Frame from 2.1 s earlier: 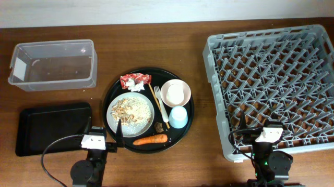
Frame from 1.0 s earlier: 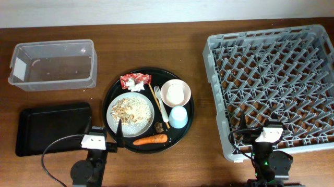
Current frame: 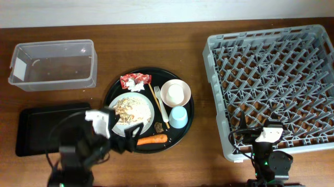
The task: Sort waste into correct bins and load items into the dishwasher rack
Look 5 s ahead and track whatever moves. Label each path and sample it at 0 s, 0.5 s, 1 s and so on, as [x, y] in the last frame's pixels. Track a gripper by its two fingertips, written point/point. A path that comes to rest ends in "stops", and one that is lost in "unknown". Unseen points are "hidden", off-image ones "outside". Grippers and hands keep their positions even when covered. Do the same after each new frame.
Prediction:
light gray plate: [130, 115] [130, 115] [130, 115] [130, 115] [130, 115] [130, 115] [130, 115] [130, 115] [129, 114] [127, 114] [123, 118]
rice and food scraps: [130, 111] hidden hidden hidden hidden hidden [130, 111] [130, 110] [129, 110] [127, 110] [120, 114]
round black tray: [149, 110] [149, 110] [149, 110] [149, 110] [149, 110] [149, 110] [149, 110] [149, 110] [149, 110] [148, 109] [141, 110]
red wrapper: [136, 80] [136, 80] [136, 80] [136, 80] [136, 80] [136, 80] [136, 80] [136, 80] [136, 80] [135, 79] [120, 84]
crumpled white tissue: [135, 85] [135, 85] [135, 85] [135, 85] [135, 85] [135, 85] [135, 85] [135, 85] [135, 85] [134, 85] [122, 90]
pink bowl: [175, 93] [175, 93] [175, 93] [175, 93] [175, 93] [175, 93] [175, 93] [175, 93] [175, 93] [175, 92] [163, 86]
small white cup: [175, 93] [175, 93] [175, 93] [175, 93] [175, 93] [175, 93] [175, 93] [175, 93] [175, 93] [175, 92] [163, 86]
light blue cup: [178, 117] [178, 117] [178, 117] [178, 117] [178, 117] [178, 117] [178, 117] [178, 117] [178, 117] [178, 116] [173, 109]
white plastic fork: [161, 104] [161, 104] [161, 104] [161, 104] [161, 104] [161, 104] [161, 104] [161, 104] [161, 104] [161, 103] [152, 101]
wooden chopstick: [159, 105] [159, 105] [159, 105] [159, 105] [159, 105] [159, 105] [159, 105] [159, 105] [159, 105] [158, 105] [150, 103]
robot's left gripper: [120, 116]/[142, 124] [132, 107]/[152, 109] [132, 117]/[157, 122] [126, 122]/[149, 127] [135, 124]/[153, 131] [137, 125]/[153, 131] [140, 126]/[151, 130] [142, 127]/[149, 130] [142, 127]/[149, 129] [146, 126]/[147, 126] [145, 124]/[145, 124]

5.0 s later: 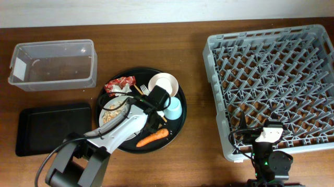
light gray plate: [123, 118] [123, 113] [119, 108] [107, 109] [93, 111] [79, 113] [73, 113] [70, 112] [68, 109] [64, 106] [61, 104]
rice and food scraps: [120, 114] [120, 110] [117, 106] [105, 109] [91, 114] [77, 118] [72, 120] [69, 122] [67, 124] stops
robot's left gripper: [145, 124]/[145, 124] [145, 118]/[145, 118] [143, 115]/[143, 115] [134, 111]/[134, 111] [111, 103]/[111, 103] [98, 100]/[98, 100] [89, 98]/[89, 98] [86, 97]/[86, 97] [83, 95]/[83, 95] [71, 94]/[71, 94] [61, 93]/[61, 93]

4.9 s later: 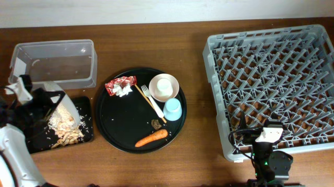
light gray plate: [62, 104] [61, 104] [57, 106] [58, 106] [84, 106] [108, 111] [115, 112] [121, 113] stops
robot's left gripper: [65, 93]/[65, 93] [56, 95]/[56, 95] [41, 101]/[41, 101] [44, 101]/[44, 101] [94, 97]/[94, 97] [137, 108]/[137, 108] [144, 107]/[144, 107] [144, 109]/[145, 109] [141, 113]/[144, 113] [140, 107]/[145, 106] [84, 105]/[92, 102]

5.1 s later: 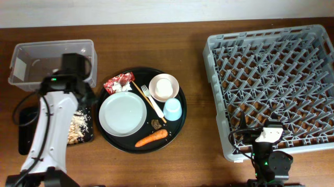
orange carrot: [152, 138] [152, 138] [152, 138] [152, 138] [153, 138] [155, 137] [156, 137] [156, 137] [156, 137] [151, 134] [143, 129]
robot's left gripper: [72, 107]/[87, 100] [64, 112]/[69, 108] [106, 110]/[123, 105] [146, 124]/[165, 133] [146, 129]/[164, 139] [148, 128]/[166, 137] [146, 127]/[163, 135] [140, 138]/[157, 143] [143, 139]/[158, 143] [146, 140]/[157, 143] [148, 141]/[151, 142]

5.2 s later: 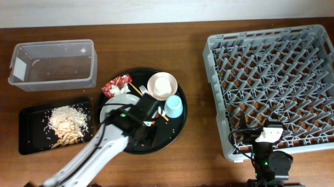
orange carrot: [140, 127] [115, 127] [90, 126] [65, 125] stops
robot's left gripper: [144, 135]/[148, 136] [81, 120]/[84, 117] [69, 128]/[70, 124] [71, 128]/[73, 119] [76, 117]/[84, 104] [135, 112]/[150, 108] [146, 111]/[161, 113] [144, 113]/[159, 114] [147, 117]/[162, 114] [146, 121]/[161, 118] [138, 119]/[155, 117]

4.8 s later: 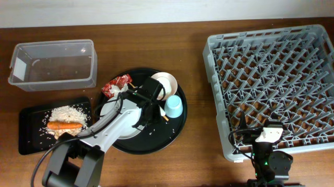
robot's left gripper: [142, 121]/[157, 119] [119, 114]/[137, 109] [113, 111]/[131, 104] [102, 112]/[125, 101] [64, 117]/[85, 97] stops
robot's right gripper: [244, 112]/[272, 113] [244, 112]/[272, 113] [244, 112]/[272, 113] [244, 112]/[272, 113] [244, 112]/[272, 113] [211, 134]/[227, 118] [212, 148]/[219, 126] [221, 110]/[238, 94] [173, 100]/[197, 88] [162, 108]/[184, 98] [164, 110]/[178, 103]

